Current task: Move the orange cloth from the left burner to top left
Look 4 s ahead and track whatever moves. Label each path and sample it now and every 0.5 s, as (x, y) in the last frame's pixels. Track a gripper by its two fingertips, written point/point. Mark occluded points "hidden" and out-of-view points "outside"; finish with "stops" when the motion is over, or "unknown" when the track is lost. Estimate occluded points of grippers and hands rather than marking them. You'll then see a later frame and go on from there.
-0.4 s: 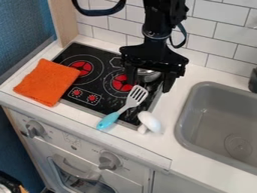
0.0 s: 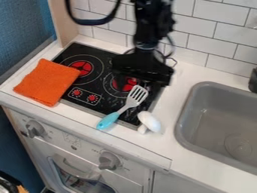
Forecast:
orange cloth: (47, 82) (47, 82) (47, 82) (48, 81) (53, 76) (66, 66) (83, 55) (92, 49) (95, 50)
black robot gripper: (120, 90)/(153, 98) (81, 88)/(113, 91) (42, 85)/(73, 84) (29, 85)/(57, 81) (36, 83)/(62, 79) (50, 73)/(74, 69) (69, 61)/(91, 57) (79, 55)/(101, 51) (82, 56)/(104, 52)

